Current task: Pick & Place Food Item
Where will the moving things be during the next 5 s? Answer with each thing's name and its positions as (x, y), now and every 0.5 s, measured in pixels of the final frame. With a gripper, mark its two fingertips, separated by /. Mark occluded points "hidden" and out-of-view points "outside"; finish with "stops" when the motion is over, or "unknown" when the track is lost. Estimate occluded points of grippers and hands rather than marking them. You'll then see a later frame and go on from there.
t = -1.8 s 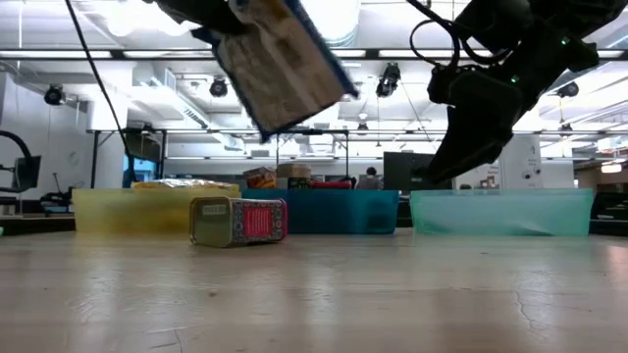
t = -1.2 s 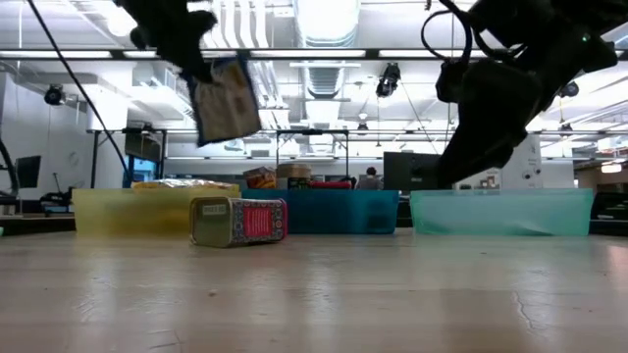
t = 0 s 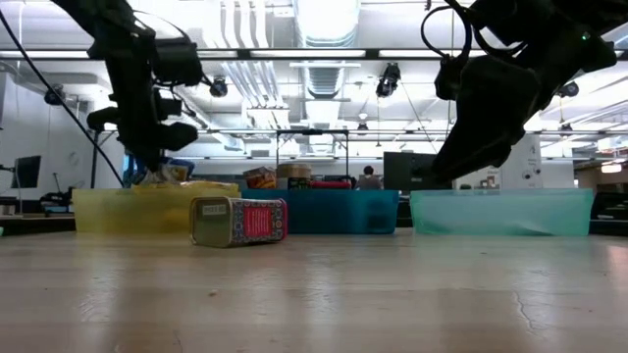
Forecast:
robot's left gripper: (153, 169)/(154, 169) (149, 175)/(154, 176) (151, 179)/(156, 180) (145, 179)/(165, 182) (141, 143)/(159, 140) (44, 135)/outside (20, 147)/outside (11, 203)/outside outside outside outside
robot's right gripper: (431, 174)/(435, 184) (431, 174)/(435, 184) (431, 174)/(435, 184) (431, 174)/(435, 184) (432, 174)/(435, 185) (438, 184)/(442, 193) (433, 178)/(437, 189) (438, 185)/(442, 195) (436, 183)/(440, 194) stops

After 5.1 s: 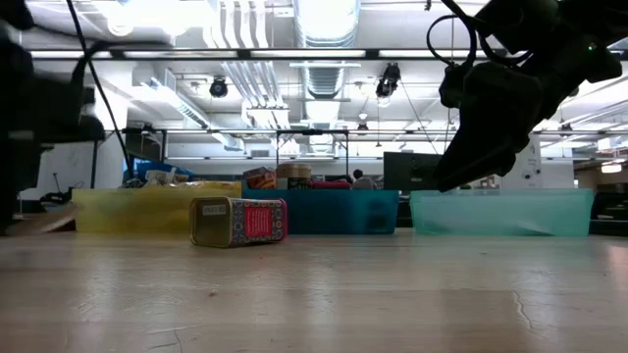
green-handled utensil: (5, 232) (130, 188) (212, 118) (232, 98) (256, 70) (269, 52) (272, 45) (271, 43) (271, 42) (279, 46) (312, 58)
robot's left gripper: (2, 233)/outside (151, 185)/(148, 186) (231, 112)/(230, 111) (257, 75)/(257, 73) (276, 42)/(275, 39) (288, 19)/(288, 16) (288, 15)/(288, 12) (288, 16)/(287, 13) (288, 12)/(288, 9) (291, 13)/outside (290, 17)/outside
robot's right gripper: (433, 180)/(437, 191) (431, 170)/(434, 184) (363, 90)/(358, 112) (280, 46)/(281, 74) (264, 4)/(274, 33) outside/(272, 26) outside/(272, 4) outside/(276, 0) outside outside (300, 17)/(301, 18)

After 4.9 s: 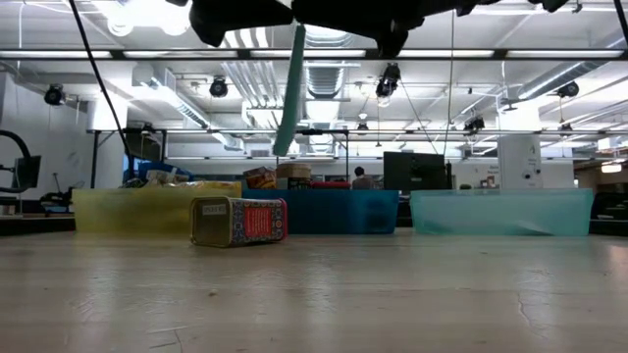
green-handled utensil: (296, 56) (377, 67) (415, 109) (453, 152) (460, 179) (457, 203) (456, 219) (453, 227) stops
robot's left gripper: (292, 16)/outside (257, 57)/(262, 26) (269, 91)/(276, 74) (261, 111)/(268, 100) (266, 105)/(271, 97) (264, 110)/(269, 104) (261, 113)/(267, 107) (260, 114)/(265, 109) (259, 116)/(264, 110) (267, 112)/(271, 95) (238, 155)/(250, 143)
robot's right gripper: (293, 12)/(294, 13) (364, 49)/(364, 50) (424, 95)/(424, 96) (449, 143)/(450, 143) (455, 185)/(455, 185) (462, 209)/(462, 209) (468, 223)/(468, 223) (463, 224)/(465, 223) (463, 224)/(466, 222) (453, 183)/(462, 182) (439, 141)/(449, 147)

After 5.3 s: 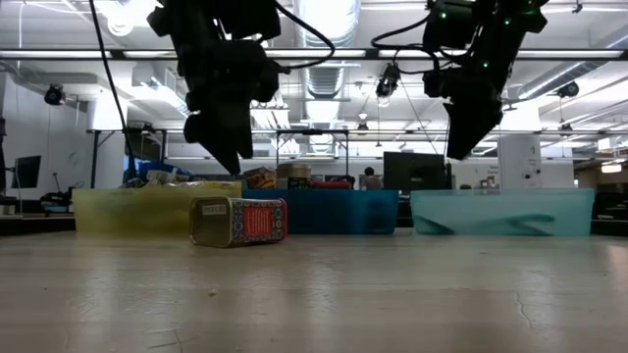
red patterned spice tin: (239, 222) (239, 222) (239, 222) (239, 222) (239, 222) (239, 222) (239, 222) (240, 219) (241, 211) (245, 211) (252, 211)
robot's left gripper: (236, 172)/(247, 157) (261, 157)/(281, 127) (265, 158)/(294, 130) (248, 170)/(289, 135) (242, 168)/(277, 135) (224, 181)/(264, 157) (219, 180)/(255, 171) (228, 192)/(259, 182) (225, 207)/(253, 199) (227, 222)/(251, 220) (232, 223)/(257, 221)
robot's right gripper: (449, 157)/(457, 160) (432, 162)/(441, 163) (434, 175)/(439, 175) (431, 170)/(437, 171) (432, 170)/(437, 171) (431, 169)/(436, 170) (430, 166)/(434, 168) stops

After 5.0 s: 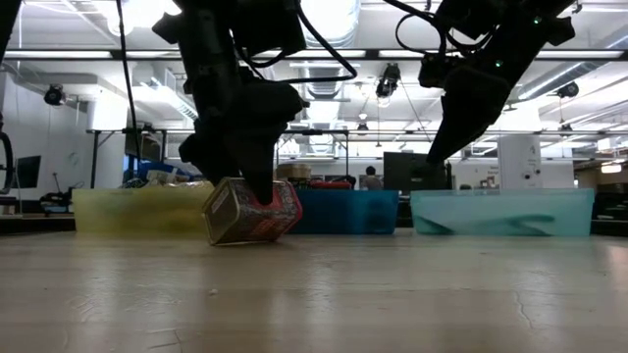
red patterned spice tin: (252, 211) (255, 213) (252, 216) (243, 219) (234, 221) stops
robot's left gripper: (232, 223)/(257, 221) (248, 210)/(255, 209) (247, 207)/(248, 207) (230, 214)/(245, 207) (226, 214)/(258, 199) (229, 206)/(254, 188) (262, 149)/(276, 126) (269, 140)/(273, 127) (266, 140)/(265, 128) (258, 151)/(255, 152) (243, 181)/(240, 186)

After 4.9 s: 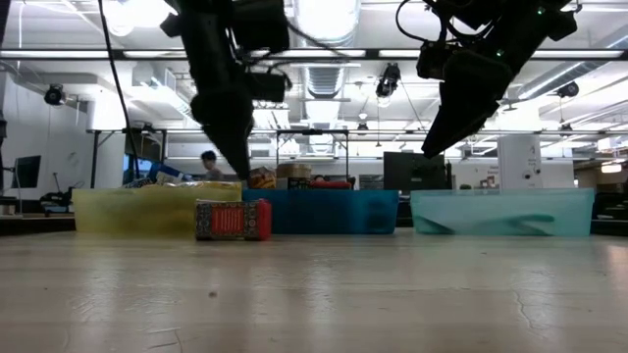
red patterned spice tin: (234, 221) (234, 221) (234, 212) (229, 210) (229, 210) (234, 212) (232, 212) (226, 212) (226, 212) (226, 212) (230, 207)
robot's left gripper: (247, 173)/(244, 176) (237, 194)/(231, 200) (232, 206)/(224, 212) (224, 219)/(217, 222) (220, 226)/(215, 230) (228, 227)/(227, 228) (230, 225)/(231, 227) (209, 228)/(219, 231) (213, 223)/(222, 229) (211, 226)/(221, 229) (219, 221)/(227, 220)

